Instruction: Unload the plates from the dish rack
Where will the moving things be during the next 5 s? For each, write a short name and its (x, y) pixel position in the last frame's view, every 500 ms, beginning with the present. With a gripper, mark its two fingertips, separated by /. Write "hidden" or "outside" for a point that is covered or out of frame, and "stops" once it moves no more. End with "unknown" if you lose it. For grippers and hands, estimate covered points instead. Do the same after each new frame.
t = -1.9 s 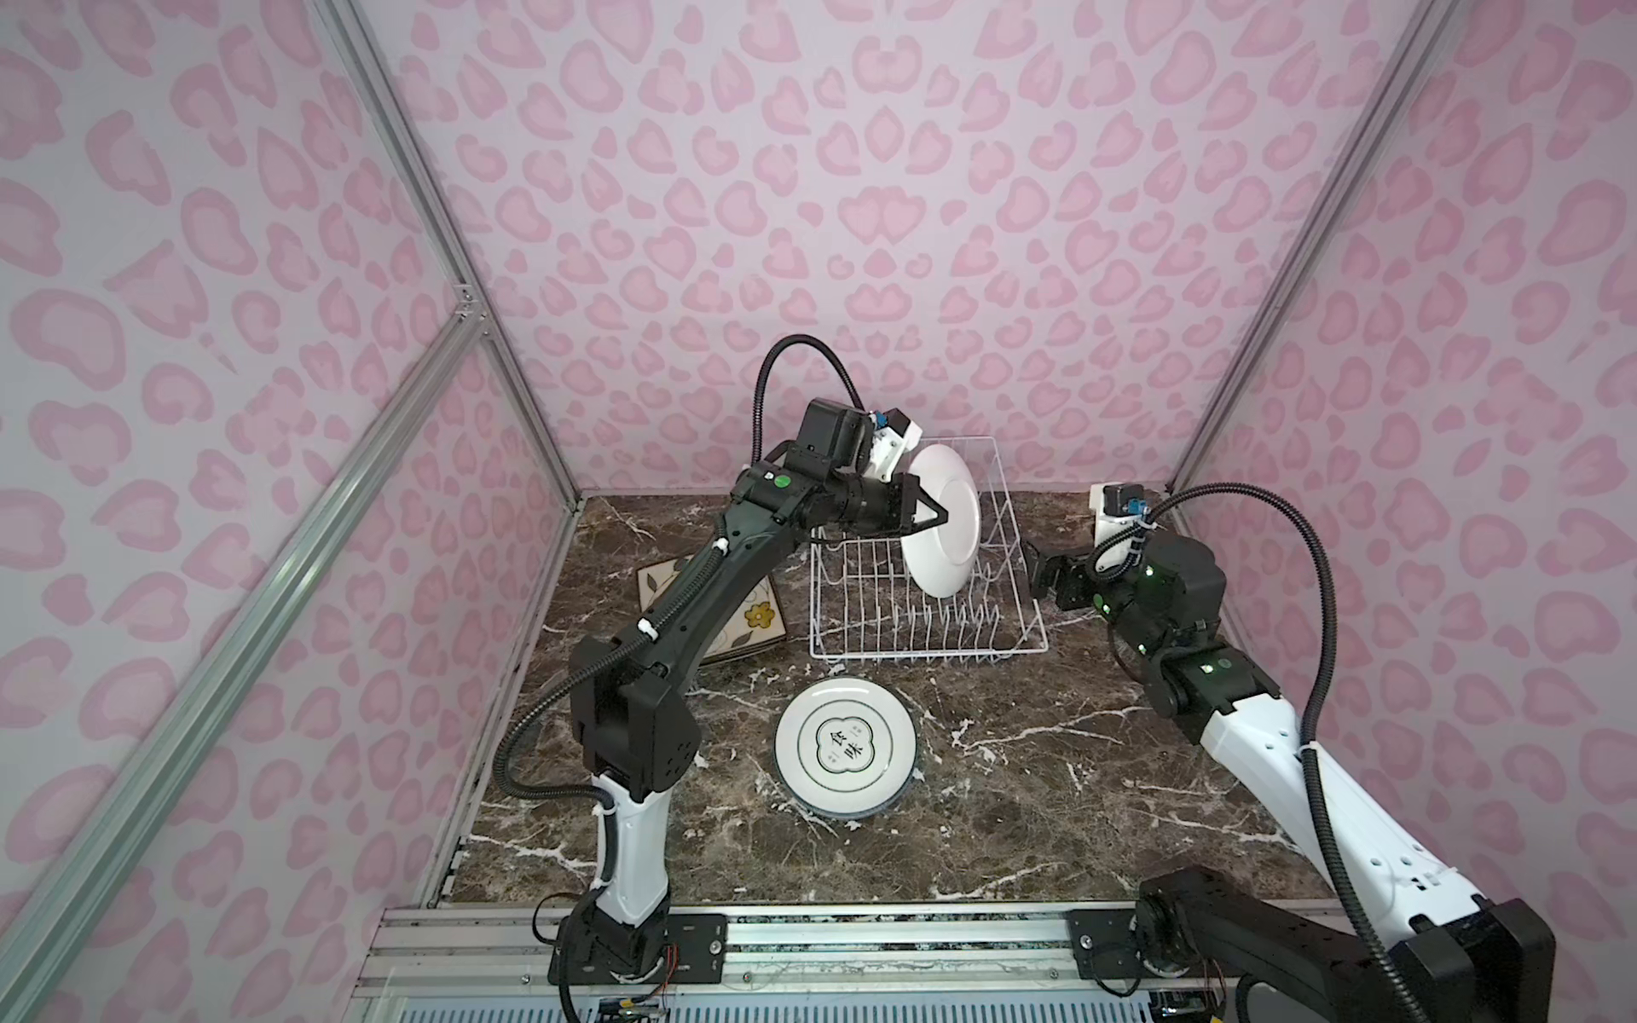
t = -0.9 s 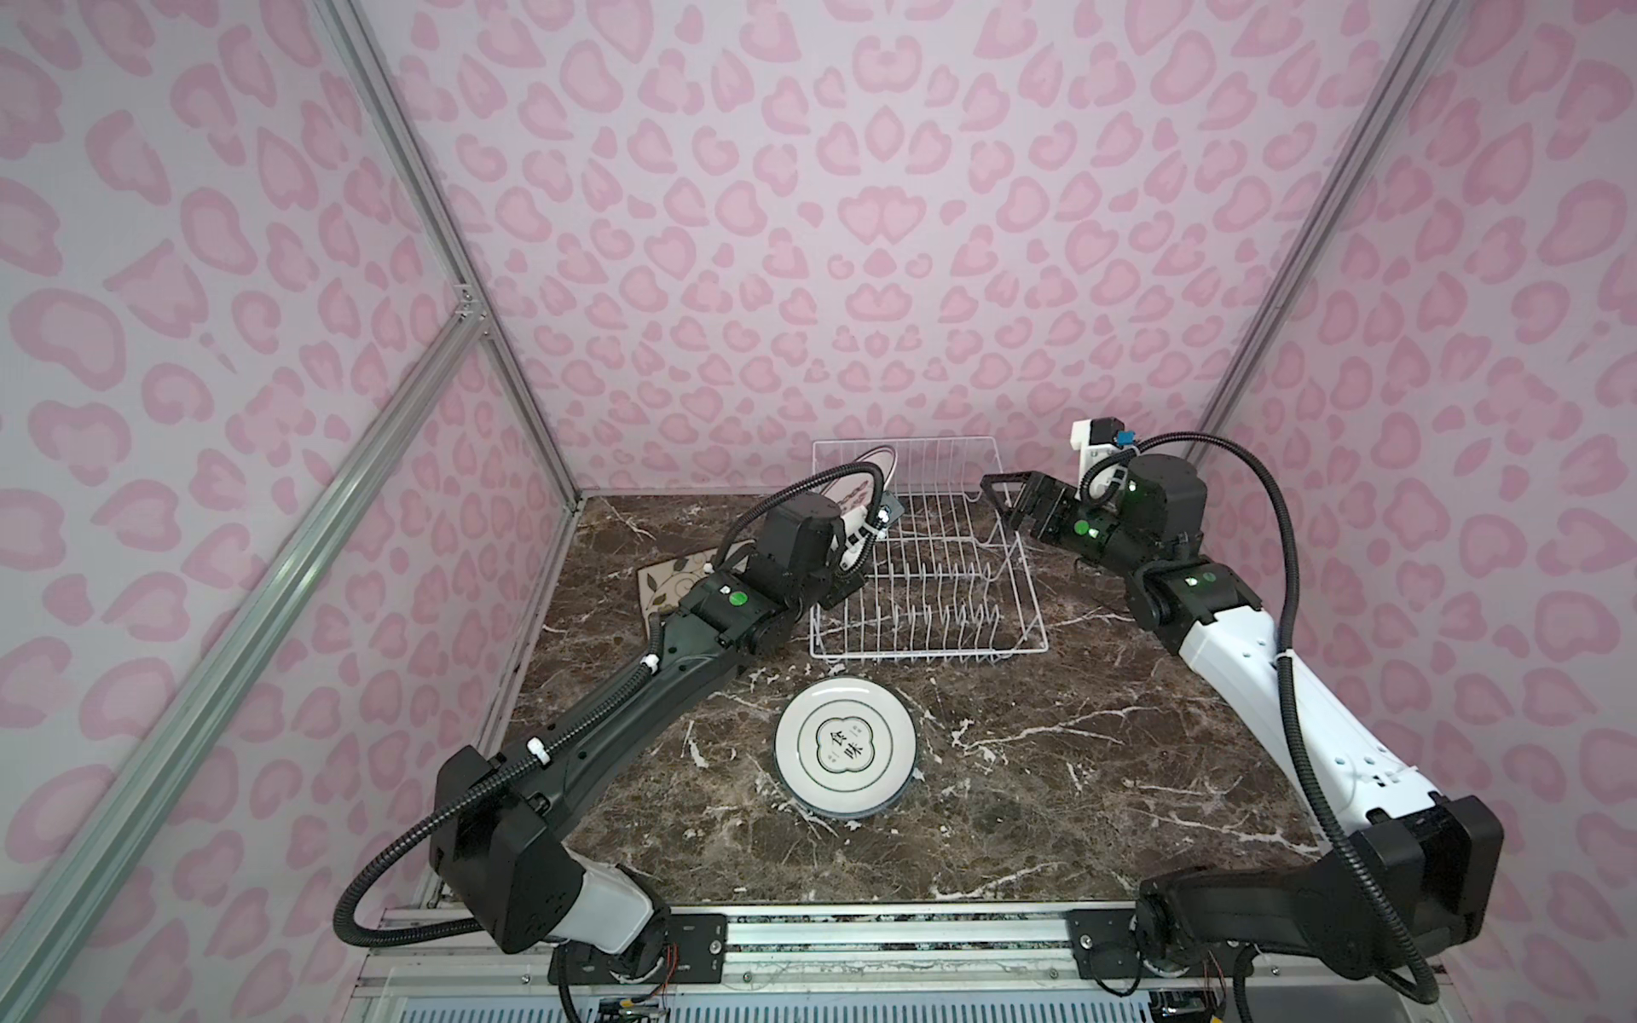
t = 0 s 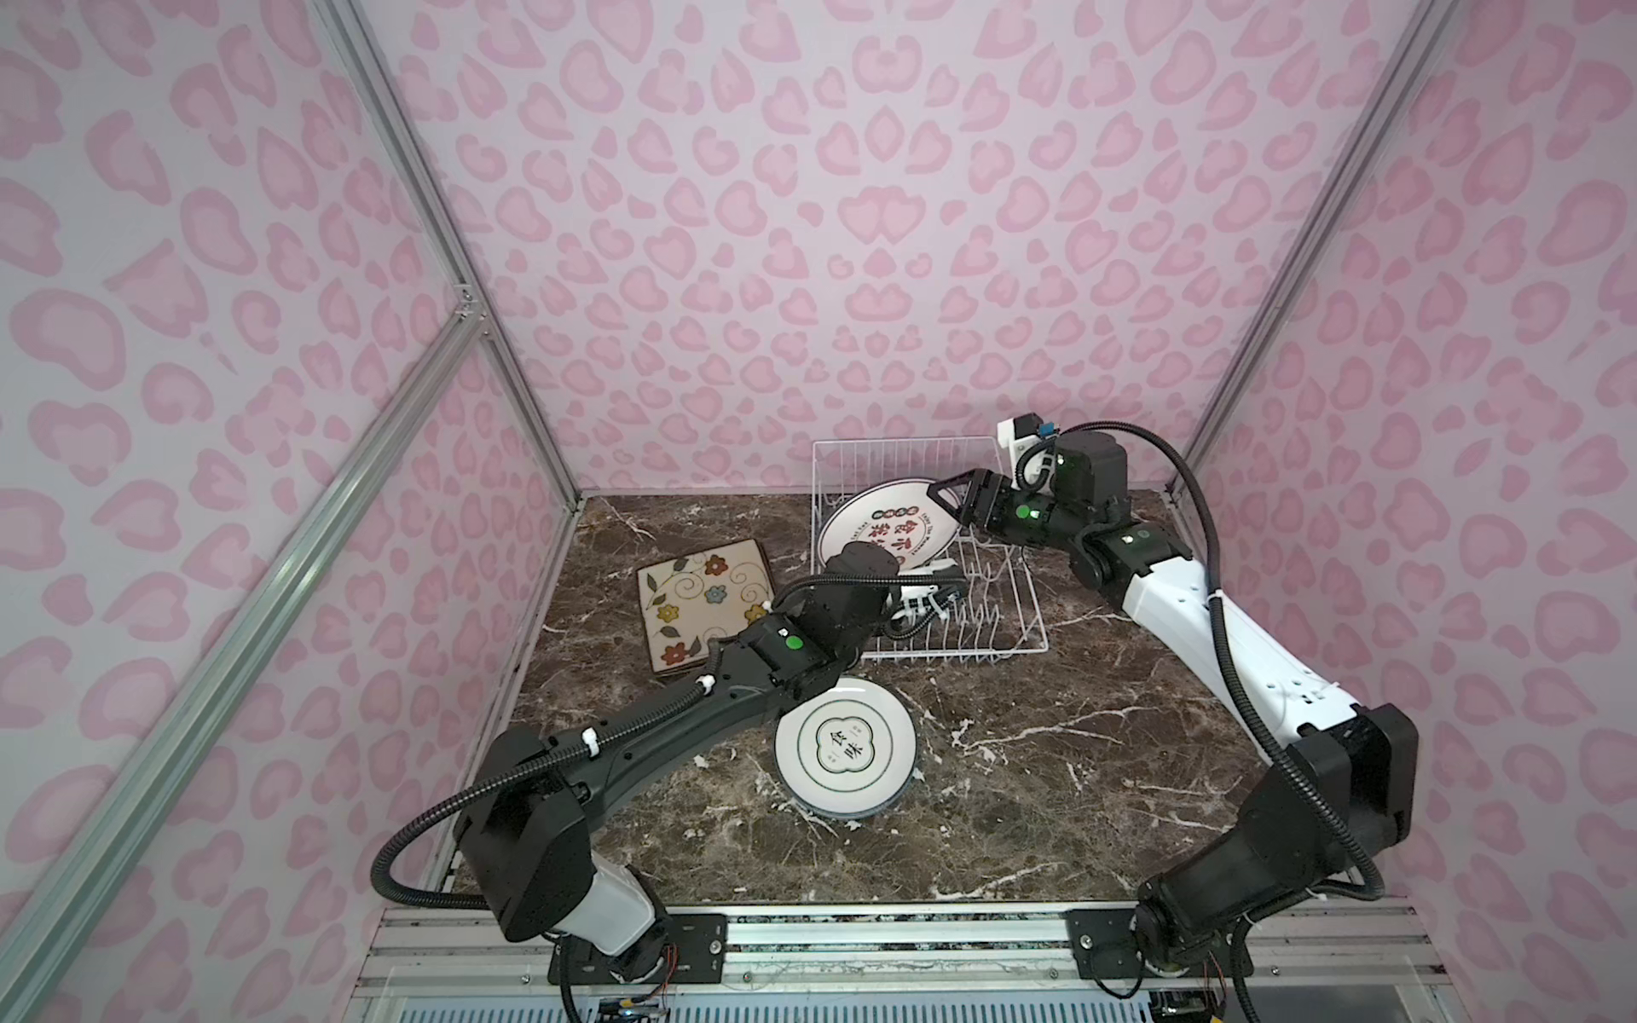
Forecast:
round white plate with red characters: (888, 529) (890, 524) (888, 522) (910, 514) (932, 507) (937, 504) (927, 506) (911, 511) (905, 516) (899, 520) (893, 524)
robot's left gripper: (884, 555)/(886, 562) (889, 552)/(890, 559) (886, 543)/(892, 568) (881, 521)/(909, 584) (822, 478)/(883, 527) (825, 494)/(868, 498) (862, 512)/(886, 505) (875, 515)/(879, 514) (877, 514)/(879, 513) (873, 512)/(876, 511) (853, 526)/(856, 525)
robot's right gripper: (929, 490)/(955, 503) (932, 502)/(943, 510) (937, 510)/(940, 512) (965, 501)/(967, 503) (993, 498)/(995, 499) (995, 494)/(997, 496) (971, 496)/(972, 497) (961, 496)/(963, 496) (963, 494)/(966, 495) (964, 495)/(981, 501) (963, 530)/(1014, 510)

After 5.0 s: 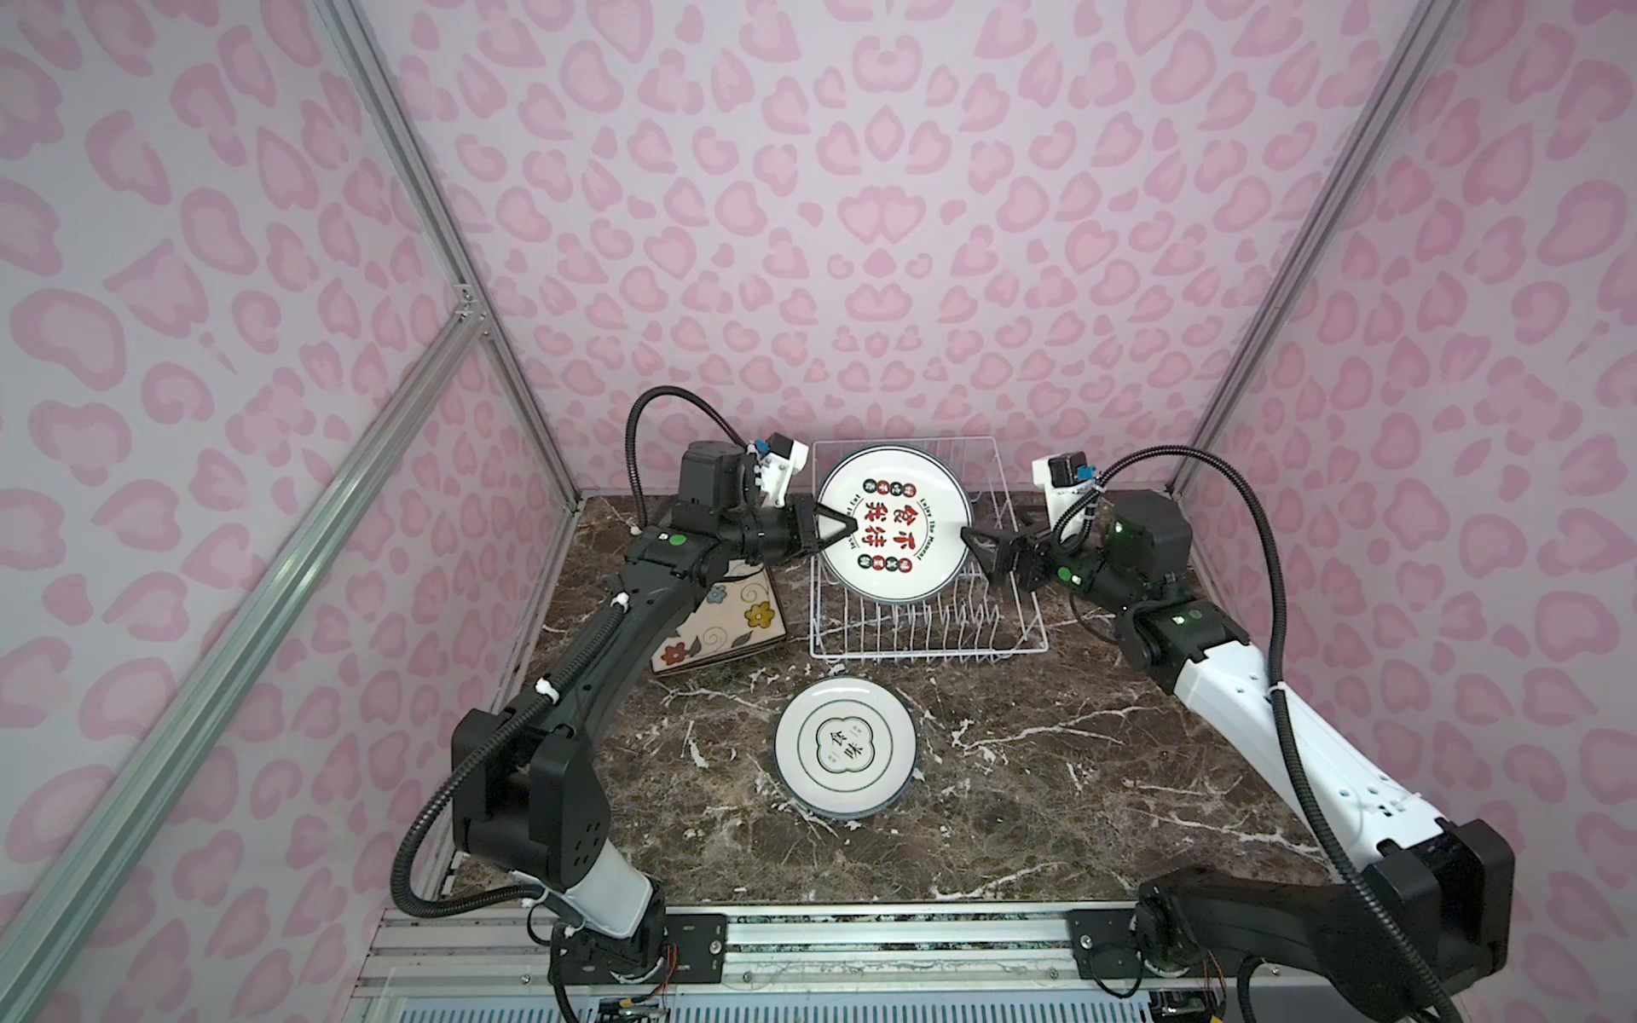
round white plate with red characters: (893, 524) (858, 614) (832, 702) (831, 744) (836, 747) (829, 744) (831, 747) stops
robot's left gripper: (853, 526)/(856, 524) (815, 609)/(819, 607) (785, 705)/(790, 704) (784, 758)/(789, 755) (797, 746)/(801, 743) (779, 744)/(815, 726) (769, 753)/(823, 731) (771, 744)/(828, 726) (756, 714)/(817, 703) (670, 631)/(742, 632) (617, 657)/(686, 642)
robot's right gripper: (963, 530)/(1014, 510) (945, 616)/(985, 557) (943, 644)/(977, 578) (934, 644)/(968, 578) (932, 645)/(966, 579) (933, 646)/(967, 581) (932, 646)/(967, 581) (936, 647)/(972, 583) (942, 636)/(984, 575) (1122, 581)/(1199, 596) (1143, 649)/(1213, 680)

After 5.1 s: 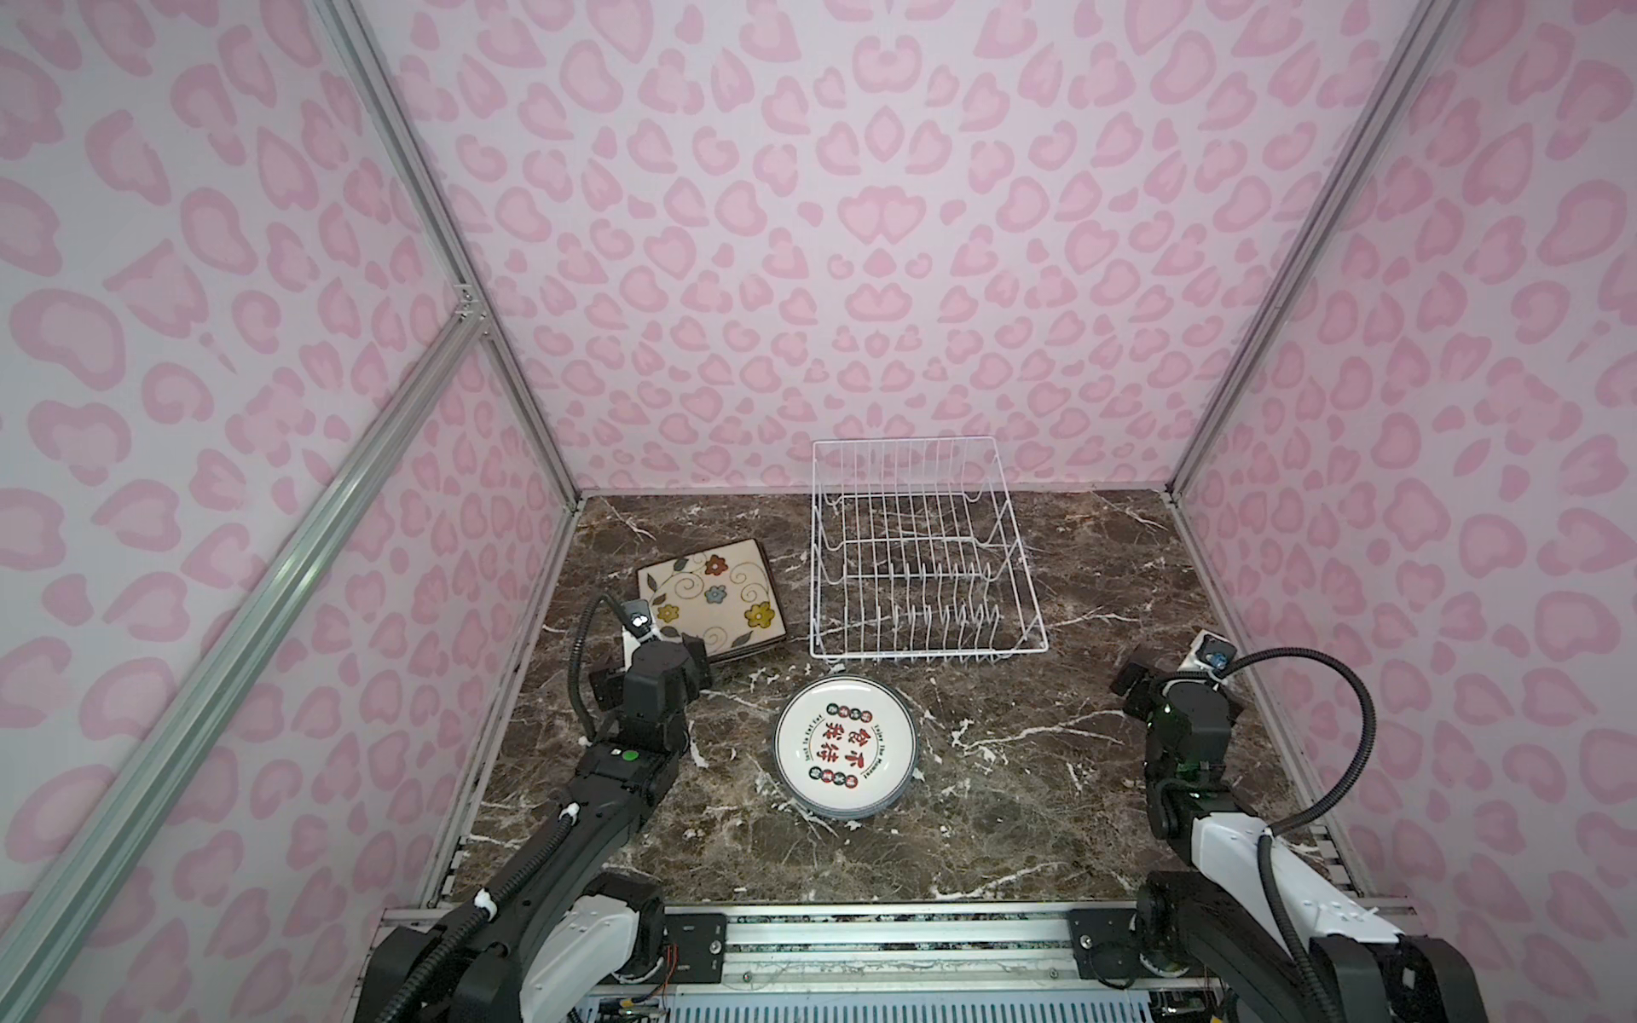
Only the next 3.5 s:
robot's right gripper: (1140, 650)/(1210, 681) (1116, 628)/(1183, 650) (1092, 614)/(1158, 627) (1083, 618)/(1150, 628) stops

